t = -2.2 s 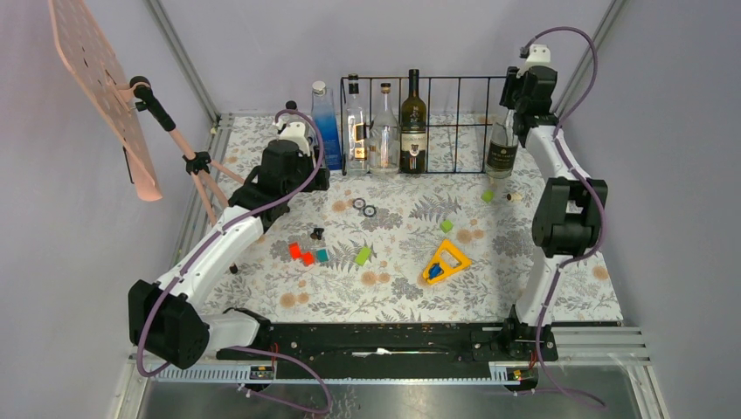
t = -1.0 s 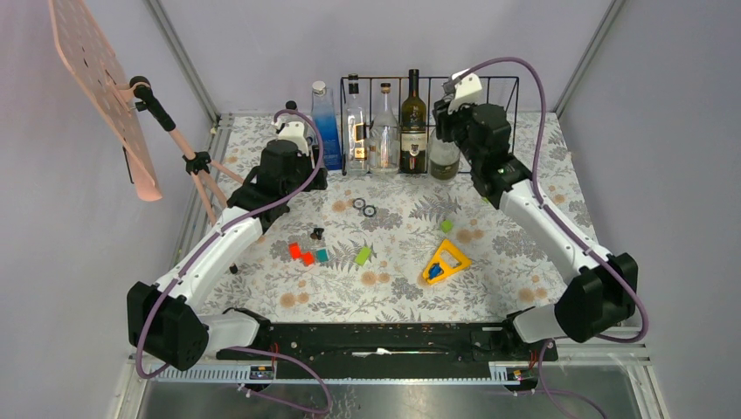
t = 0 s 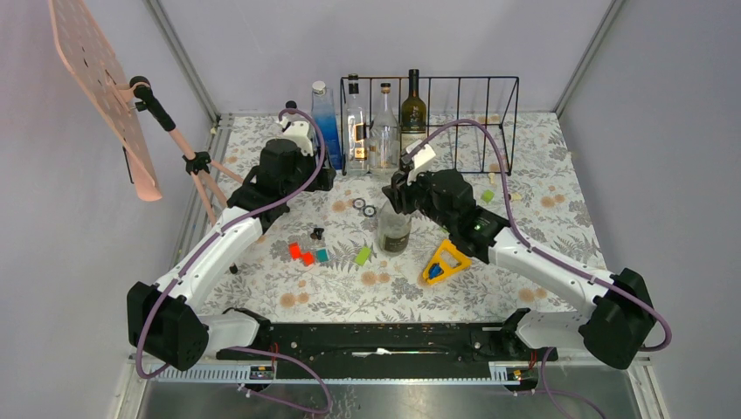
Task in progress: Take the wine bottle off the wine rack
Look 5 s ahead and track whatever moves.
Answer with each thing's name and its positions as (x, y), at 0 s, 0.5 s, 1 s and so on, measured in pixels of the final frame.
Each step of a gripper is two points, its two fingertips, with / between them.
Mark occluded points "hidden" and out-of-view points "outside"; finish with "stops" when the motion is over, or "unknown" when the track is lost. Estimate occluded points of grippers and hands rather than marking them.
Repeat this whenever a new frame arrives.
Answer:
clear bottle with dark label: (394, 220) (393, 220) (393, 220) (393, 220) (393, 220) (393, 220) (391, 219) (374, 196) (350, 166) (312, 164) (317, 154)
robot's left gripper: (312, 170)/(334, 171) (311, 167)/(334, 169) (316, 165)/(339, 170) (342, 162)/(373, 177) (382, 163)/(410, 183) (391, 177)/(412, 194) (396, 182)/(405, 189) (391, 170)/(401, 178) (347, 129)/(359, 133) (302, 121)/(314, 122) (304, 111)/(316, 111)
robot's right gripper: (383, 187)/(394, 180) (375, 187)/(393, 173) (375, 162)/(402, 145) (446, 158)/(471, 166) (446, 211)/(469, 220) (447, 212)/(469, 220) (447, 212)/(469, 220) (447, 217)/(469, 224) stops

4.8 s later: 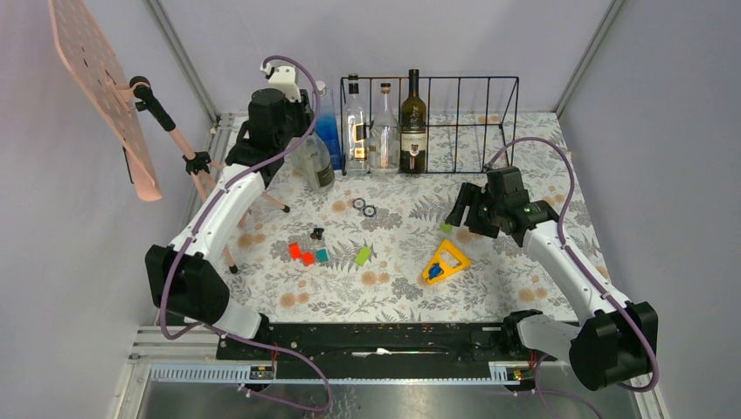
robot's left gripper: (300, 111)/(312, 112) (309, 112)/(320, 113) (307, 102)/(327, 103) (299, 98)/(330, 99) (282, 92)/(318, 92) (267, 133)/(303, 131) (275, 163)/(309, 162) stops
robot's right gripper: (447, 221)/(469, 228) (447, 223)/(470, 229) (447, 224)/(469, 230) (447, 222)/(470, 228) (448, 196)/(472, 201) (434, 149)/(456, 157) (416, 106)/(438, 108) (403, 84)/(423, 85) (406, 83)/(424, 84) (405, 90)/(419, 91) (408, 86)/(416, 87)

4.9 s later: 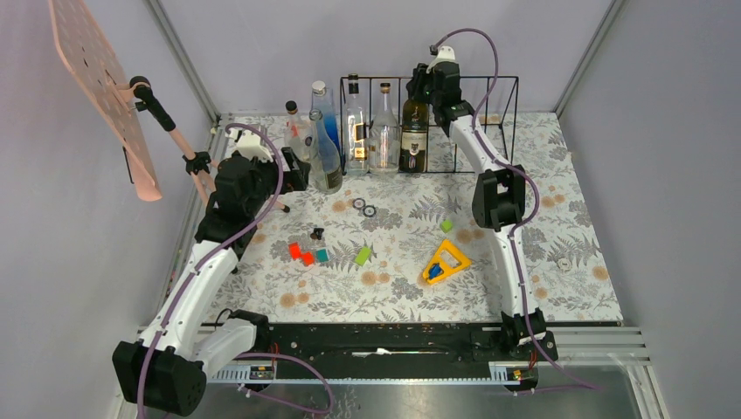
dark green wine bottle: (416, 127) (420, 131) (416, 151) (410, 180) (399, 208) (397, 221) stops
robot's left gripper: (277, 165)/(309, 164) (277, 165)/(308, 164) (278, 166)/(309, 164) (278, 166)/(308, 164) (279, 166)/(309, 164) (279, 167)/(309, 165) (279, 167)/(309, 166) (314, 179)/(345, 189) (360, 182)/(387, 202) (382, 177)/(407, 197) (393, 182)/(412, 198)
robot's right gripper: (407, 86)/(416, 87) (412, 87)/(421, 87) (409, 113)/(418, 110) (394, 147)/(403, 141) (383, 177)/(391, 171) (381, 190)/(390, 183) (377, 195)/(398, 175) (385, 141)/(411, 131) (440, 194)/(470, 202) (452, 213)/(481, 219) (450, 212)/(477, 217)

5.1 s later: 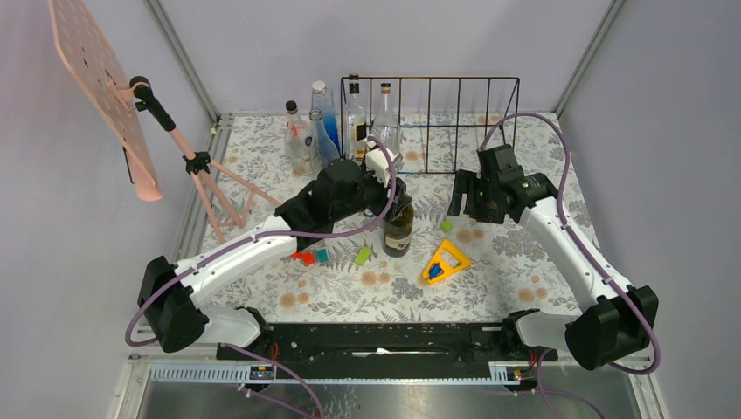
dark green wine bottle: (397, 222) (397, 222) (397, 221) (368, 202) (323, 181) (299, 171) (289, 162) (278, 151) (272, 144) stops
robot's left gripper: (395, 184)/(411, 198) (402, 184)/(413, 194) (404, 186)/(412, 193) (377, 173)/(386, 179) (306, 139)/(317, 140) (282, 137)/(293, 136) (270, 131)/(280, 129) (262, 116)/(272, 114) (255, 106)/(265, 103) (252, 103)/(266, 100) (247, 102)/(271, 96)

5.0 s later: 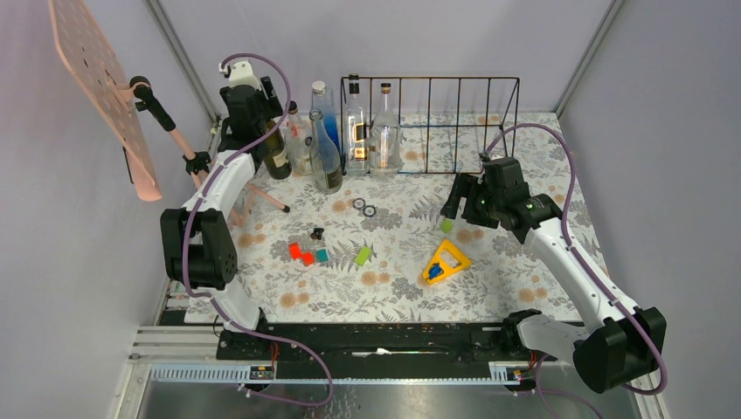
robot's left gripper: (248, 102)/(271, 96) (230, 91)/(260, 81) (224, 106)/(259, 91) (264, 151)/(299, 142) (275, 172)/(310, 167) (274, 172)/(309, 167) (274, 171)/(309, 167) (270, 171)/(304, 166) (268, 171)/(301, 165) stops
robot's right gripper: (442, 211)/(468, 217) (444, 208)/(471, 214) (445, 201)/(474, 208) (444, 199)/(474, 206) (429, 174)/(458, 181) (401, 119)/(424, 126) (384, 104)/(404, 107) (374, 94)/(393, 95) (376, 99)/(392, 99) (376, 95)/(386, 94) (376, 95)/(384, 94)

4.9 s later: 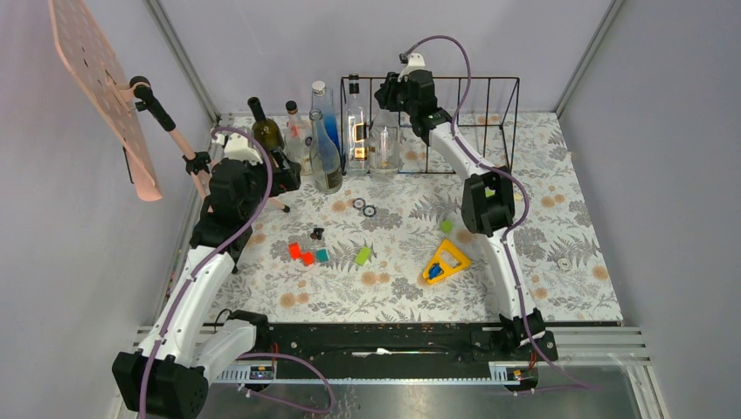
wide clear bottle with black cap: (384, 137) (386, 145) (391, 158) (401, 184) (405, 208) (409, 229) stops
robot's left gripper: (267, 171)/(299, 164) (266, 171)/(298, 164) (267, 171)/(298, 164) (267, 171)/(298, 165) (273, 172)/(304, 167) (278, 173)/(308, 168) (290, 171)/(320, 168) (328, 180)/(358, 190) (380, 196)/(405, 217) (402, 192)/(425, 213) (412, 188)/(427, 201)
robot's right gripper: (376, 95)/(384, 94) (379, 102)/(388, 100) (385, 127)/(394, 122) (390, 152)/(400, 146) (393, 184)/(402, 177) (397, 204)/(406, 195) (393, 194)/(414, 177) (416, 155)/(440, 158) (450, 188)/(471, 202) (451, 199)/(473, 212) (450, 201)/(471, 213)

